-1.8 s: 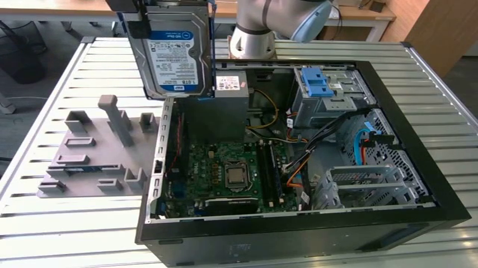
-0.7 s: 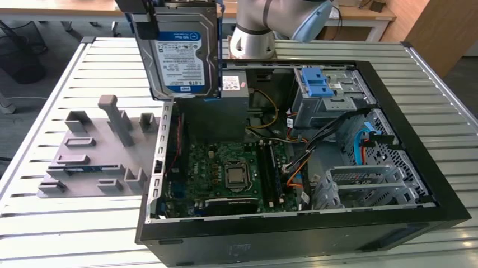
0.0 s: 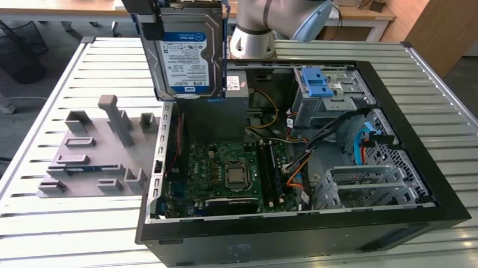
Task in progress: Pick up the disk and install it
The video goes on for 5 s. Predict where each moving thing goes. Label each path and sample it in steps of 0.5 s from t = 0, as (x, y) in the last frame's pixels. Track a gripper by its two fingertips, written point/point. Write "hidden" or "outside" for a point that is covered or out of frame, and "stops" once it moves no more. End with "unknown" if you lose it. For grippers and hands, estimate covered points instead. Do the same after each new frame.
hard disk in blue caddy: (185, 53) (188, 53) (191, 54) (195, 54) (198, 54) (202, 55) (205, 55) (209, 55) (213, 56) (217, 56) (222, 56)
gripper: (159, 30)/(156, 41) (163, 31)/(160, 42) (166, 31)/(163, 42) (169, 31)/(166, 42) (172, 31)/(170, 42) (176, 32)/(174, 43) (180, 32)/(178, 43) (183, 32)/(181, 43) (187, 32)/(185, 43) (191, 32)/(189, 43) (196, 32)/(195, 43)

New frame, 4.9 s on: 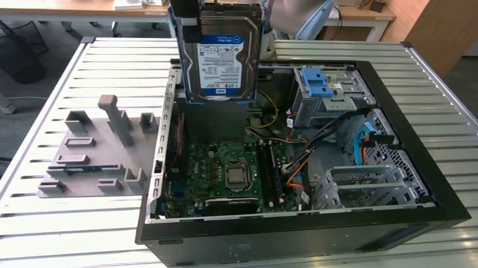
hard disk in blue caddy: (221, 56) (226, 57) (231, 57) (236, 58) (241, 59) (247, 61) (252, 61) (257, 62) (263, 62) (268, 63) (273, 64)
gripper: (195, 32)/(194, 43) (201, 33)/(201, 44) (205, 33)/(204, 44) (208, 34)/(208, 46) (213, 36)/(213, 47) (220, 37)/(221, 48) (226, 37)/(226, 49) (230, 38)/(231, 49) (235, 38)/(237, 49) (244, 38)/(246, 49) (248, 38)/(250, 50)

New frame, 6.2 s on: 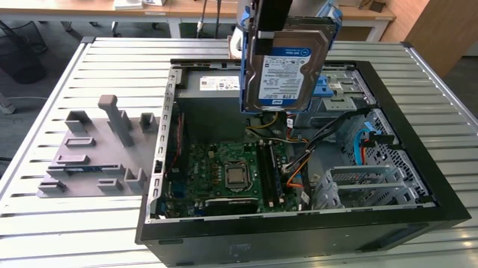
hard disk in blue caddy: (285, 67) (286, 67) (287, 68) (288, 68) (289, 68) (289, 69) (290, 70) (291, 71) (291, 72) (293, 77) (295, 84)
gripper: (259, 42)/(261, 54) (263, 43)/(266, 54) (263, 43)/(266, 54) (264, 43)/(266, 54) (264, 43)/(266, 55) (264, 44)/(266, 56) (264, 44)/(266, 56) (264, 44)/(266, 56) (265, 47)/(267, 59) (266, 52)/(268, 64) (268, 59)/(270, 72)

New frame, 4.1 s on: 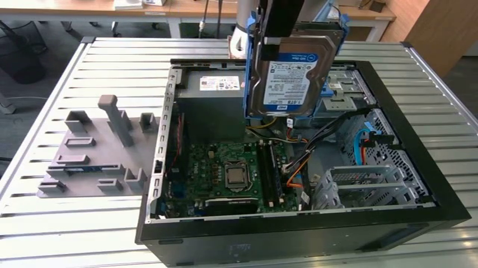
hard disk in blue caddy: (291, 72) (293, 79) (296, 85) (298, 92) (305, 96) (312, 100) (314, 107) (322, 113) (330, 118) (336, 121) (343, 125)
gripper: (265, 47)/(267, 60) (266, 53)/(269, 66) (268, 61)/(271, 74) (270, 67)/(273, 81) (279, 69)/(283, 83) (286, 71)/(290, 86) (288, 81)/(293, 96) (294, 88)/(299, 104) (307, 91)/(312, 108) (315, 96)/(321, 113) (316, 102)/(322, 120)

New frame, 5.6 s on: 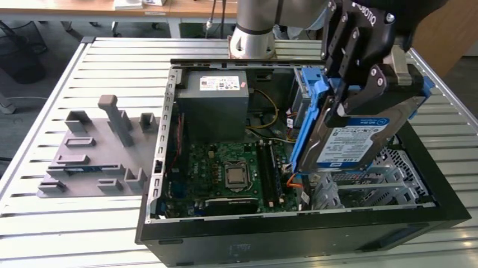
hard disk in blue caddy: (350, 130) (361, 131) (369, 132) (376, 133) (382, 135) (385, 137) (389, 138) (393, 139) (396, 140) stops
gripper: (327, 105)/(334, 123) (340, 106)/(347, 124) (346, 106)/(354, 124) (355, 108)/(363, 125) (363, 109)/(372, 126) (365, 112)/(374, 130) (368, 115)/(377, 132) (375, 116)/(384, 133) (377, 117)/(387, 134) stops

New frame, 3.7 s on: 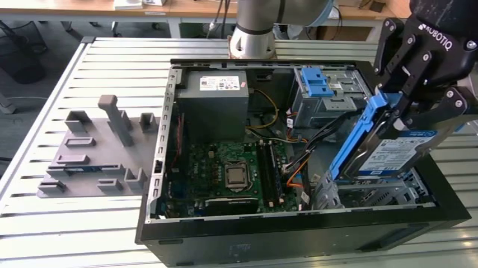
hard disk in blue caddy: (395, 140) (396, 141) (397, 141) (398, 142) (397, 141) (395, 142) (394, 143) (394, 144) (392, 145) (391, 146) (389, 148)
gripper: (376, 116)/(386, 134) (378, 117)/(388, 135) (380, 118)/(389, 135) (379, 118)/(389, 135) (378, 117)/(388, 134) (377, 119)/(387, 136) (376, 120)/(386, 137) (376, 121)/(385, 138) (375, 122)/(384, 139) (374, 124)/(383, 141) (372, 126)/(381, 143)

